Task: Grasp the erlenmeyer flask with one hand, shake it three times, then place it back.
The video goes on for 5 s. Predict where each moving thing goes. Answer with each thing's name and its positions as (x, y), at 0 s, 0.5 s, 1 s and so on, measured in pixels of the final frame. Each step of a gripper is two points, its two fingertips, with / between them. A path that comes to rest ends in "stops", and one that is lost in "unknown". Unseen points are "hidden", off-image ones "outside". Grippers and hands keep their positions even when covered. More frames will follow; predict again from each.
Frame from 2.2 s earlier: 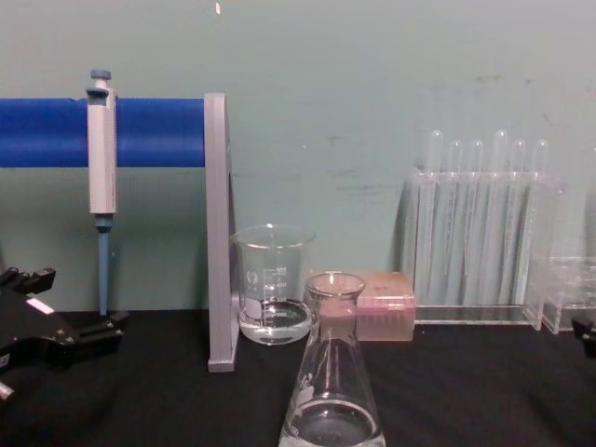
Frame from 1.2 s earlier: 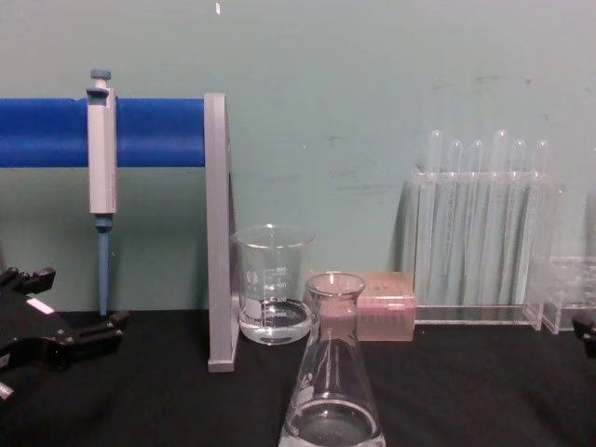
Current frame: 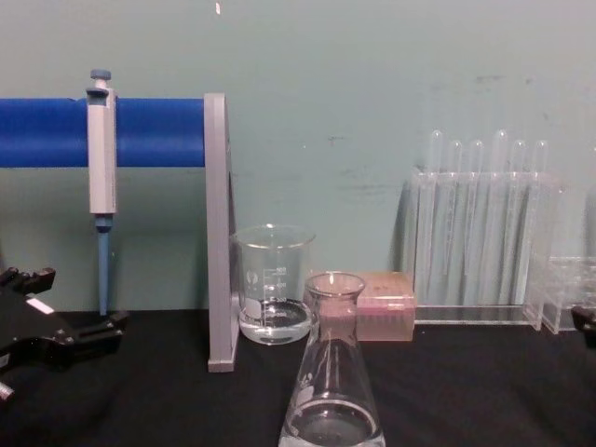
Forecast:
robot's right gripper: (581, 312)/outside (561, 266)/outside (500, 281)/(558, 264) (438, 319)/(492, 293) (367, 334)/(420, 298) (318, 338)/(373, 295) (297, 334)/(353, 292) (287, 331)/(343, 292) (288, 330)/(342, 292) (300, 321)/(331, 299) (305, 310)/(331, 292)

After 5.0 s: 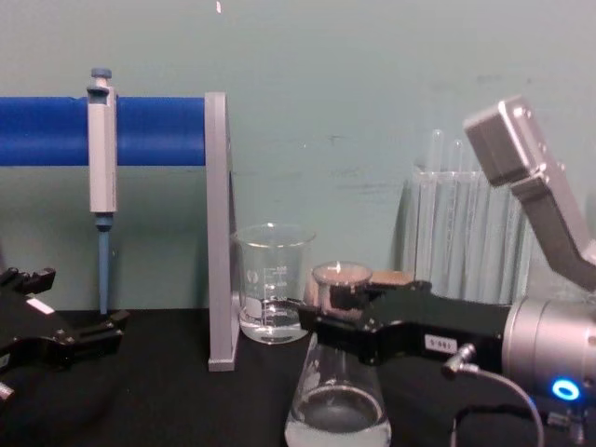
glass erlenmeyer flask: (339, 368) (356, 276) (380, 208) (395, 206) (399, 212) (394, 221) (363, 242) (298, 283) (260, 315) (287, 304) (369, 261)
robot's right gripper: (305, 310)/(331, 292) (325, 206)/(352, 193) (356, 136)/(385, 124) (369, 138)/(398, 127) (374, 142)/(402, 131) (373, 151)/(402, 140) (337, 170)/(365, 157) (249, 205)/(278, 187) (209, 234)/(238, 210) (228, 216)/(256, 195) (342, 173)/(370, 161)

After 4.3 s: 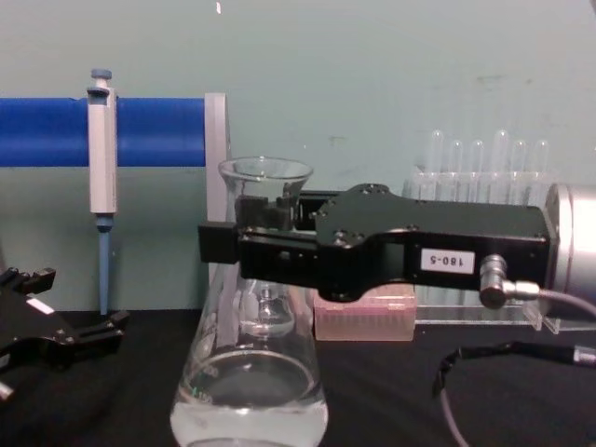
glass erlenmeyer flask: (254, 321) (336, 278) (418, 235) (462, 221) (486, 217) (465, 224) (413, 248) (349, 283) (301, 322) (290, 349) (307, 314)
robot's right gripper: (207, 232)/(236, 208) (295, 185)/(323, 170) (396, 162)/(425, 152) (443, 157)/(473, 148) (464, 154)/(494, 145) (450, 159)/(479, 150) (379, 176)/(407, 164) (304, 204)/(331, 187) (257, 239)/(281, 214) (242, 261)/(263, 230) (257, 238)/(280, 212)

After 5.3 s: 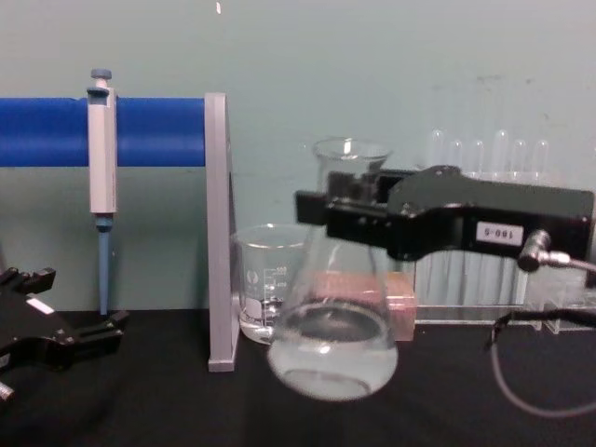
glass erlenmeyer flask: (339, 273) (415, 232) (489, 223) (499, 226) (495, 232) (436, 248) (387, 263) (380, 267) (375, 257) (362, 273) (359, 308)
robot's right gripper: (304, 199)/(330, 181) (389, 166)/(418, 155) (467, 162)/(498, 154) (495, 165)/(528, 158) (472, 169)/(505, 161) (391, 184)/(419, 171) (352, 197)/(378, 180) (348, 199)/(373, 183) (344, 188)/(370, 172) (330, 205)/(356, 190) (328, 245)/(353, 228)

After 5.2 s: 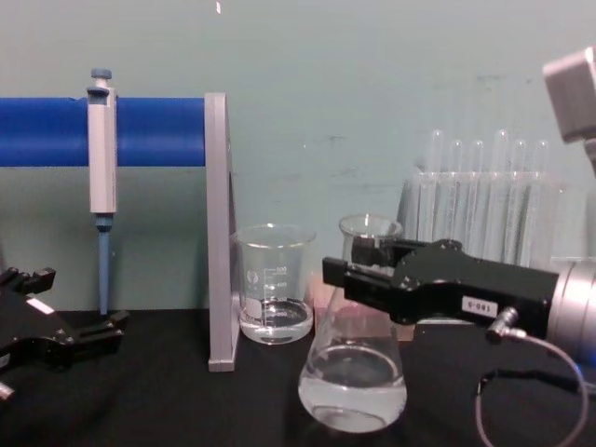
glass erlenmeyer flask: (359, 326) (358, 353) (358, 365) (359, 370) (355, 374) stops
robot's right gripper: (328, 262)/(352, 245) (326, 293)/(350, 276) (325, 307)/(349, 289) (326, 310)/(350, 293) (321, 313)/(354, 289) (312, 321)/(365, 283) (318, 322)/(370, 284) (362, 325)/(413, 287) (412, 322)/(462, 283) (436, 265)/(492, 235) (477, 246)/(547, 225)

